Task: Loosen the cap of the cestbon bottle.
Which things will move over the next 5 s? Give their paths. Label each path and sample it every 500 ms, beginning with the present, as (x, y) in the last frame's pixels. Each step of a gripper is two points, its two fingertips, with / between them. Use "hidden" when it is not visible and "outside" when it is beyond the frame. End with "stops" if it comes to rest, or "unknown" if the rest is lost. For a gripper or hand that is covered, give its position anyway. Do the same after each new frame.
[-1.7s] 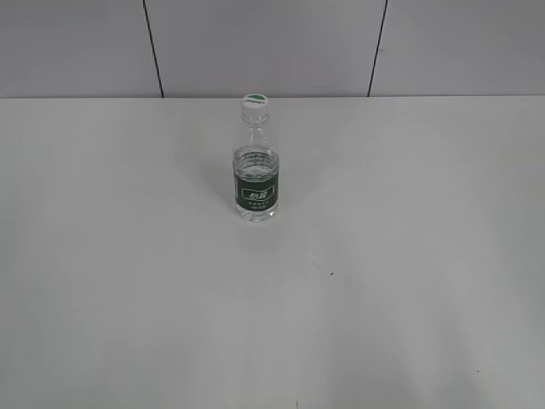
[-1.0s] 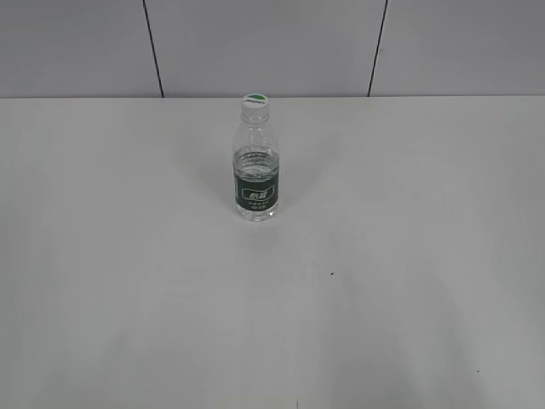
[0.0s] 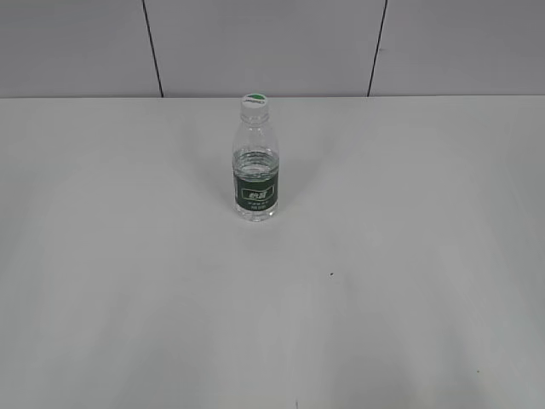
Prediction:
robot's left gripper: outside outside outside outside (49, 28)/(93, 38) (146, 116)/(180, 129) (185, 170)/(212, 188) (200, 179)/(227, 201) (212, 167)/(241, 188) (236, 169)/(262, 191) (260, 163)/(286, 183)

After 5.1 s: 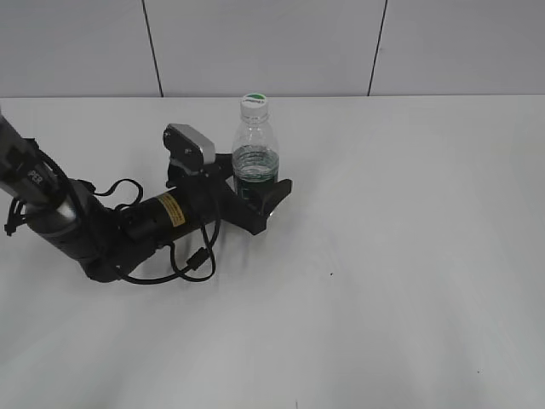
clear water bottle with green label: (255, 168) (254, 165) (237, 168) (262, 187) (283, 204) (288, 211) stops
white and green bottle cap: (255, 105) (251, 102) (235, 104) (267, 124) (293, 142) (297, 150) (290, 147) stops
robot's left gripper: (261, 160)/(288, 180) (267, 163)/(285, 177) (252, 166)/(270, 179) (282, 211)/(290, 237) (299, 205)/(312, 228) (306, 211)/(317, 235) stops
robot's right gripper: outside outside outside outside outside outside outside outside outside outside (543, 64)/outside

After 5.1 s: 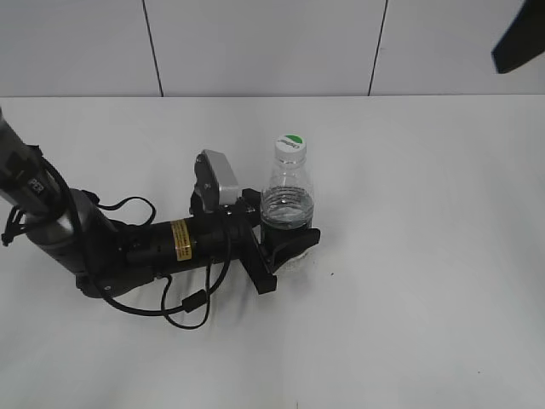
robot's right gripper: (505, 63)/outside (324, 100)/(376, 95) (285, 119)/(334, 114) (264, 144)/(312, 134) (272, 150)/(318, 137) (272, 152)/(313, 140) (274, 157)/(310, 147) (274, 159)/(309, 148) (277, 158)/(306, 149) (280, 160)/(299, 148) (288, 164)/(291, 145)

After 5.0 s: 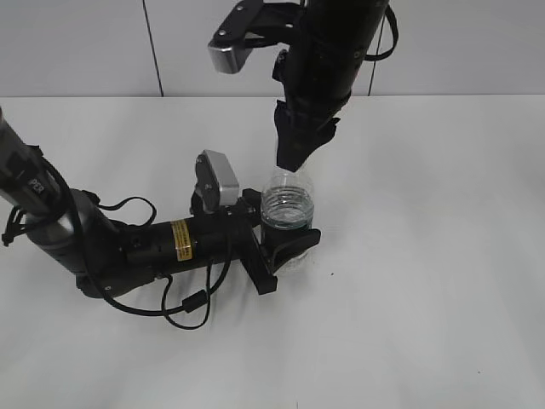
white and green bottle cap: (291, 147) (294, 132) (303, 103) (397, 24) (484, 112) (473, 188) (452, 229) (444, 234) stops
robot's left gripper: (304, 210)/(317, 232) (304, 210)/(317, 232) (304, 210)/(317, 232) (304, 210)/(317, 232) (304, 210)/(317, 232) (304, 210)/(317, 231) (304, 210)/(317, 231) (304, 210)/(317, 231) (304, 209)/(317, 231) (299, 214)/(316, 242) (301, 183)/(320, 213)
robot's right gripper: (288, 164)/(291, 145) (299, 151)/(285, 130) (303, 120)/(302, 98) (374, 32)/(400, 23) (468, 118)/(494, 110) (459, 196)/(481, 190) (438, 237)/(458, 232) (429, 242)/(454, 236) (422, 245)/(461, 234) stops

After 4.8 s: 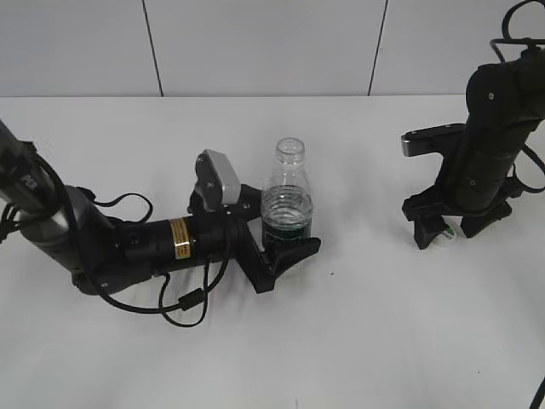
robot's left gripper: (299, 208)/(317, 238) (309, 137)/(329, 167) (267, 22)/(301, 37) outside outside outside outside outside outside stops
robot's right gripper: (422, 245)/(461, 234) (422, 246)/(461, 234) (425, 218)/(466, 207) (456, 195)/(502, 184) (488, 178)/(539, 165) (520, 174)/outside (539, 166)/outside outside outside outside outside

